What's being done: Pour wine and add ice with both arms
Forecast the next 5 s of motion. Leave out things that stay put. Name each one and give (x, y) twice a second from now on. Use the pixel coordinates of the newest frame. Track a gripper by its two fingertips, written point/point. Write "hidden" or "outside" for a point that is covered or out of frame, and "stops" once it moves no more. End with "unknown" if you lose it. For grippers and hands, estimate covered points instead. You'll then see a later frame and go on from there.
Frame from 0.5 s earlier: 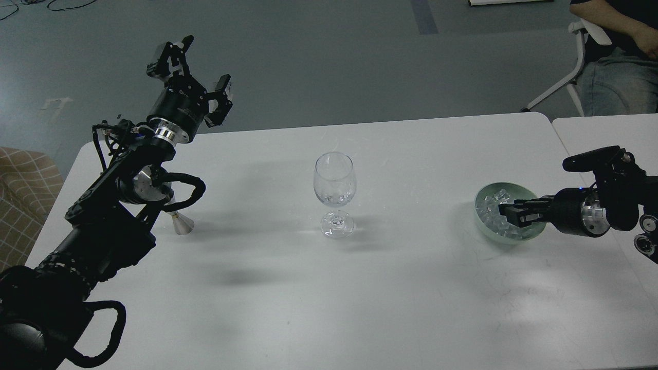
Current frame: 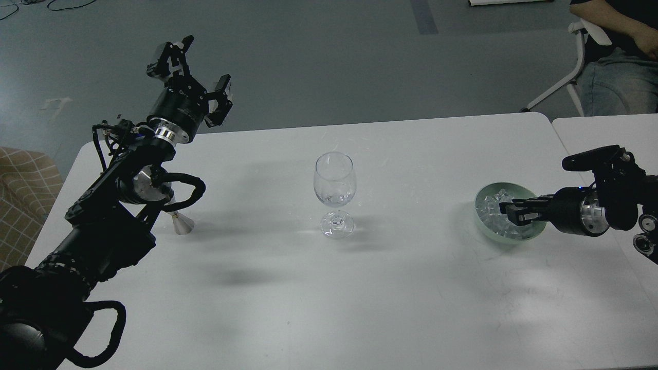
clear ice cube: (502, 210) (499, 164) (496, 119) (476, 74) (392, 110) (357, 136) (342, 146) (333, 156) (332, 183) (333, 195) (334, 196)
robot's right gripper: (504, 210)/(508, 209) (505, 200)/(508, 199) (526, 158)/(530, 157) (467, 73)/(471, 71) (386, 117)/(390, 115) (356, 140)/(360, 138) (336, 153)/(341, 151) (330, 157)/(341, 152) (325, 159)/(346, 150) (329, 99)/(367, 90) outside

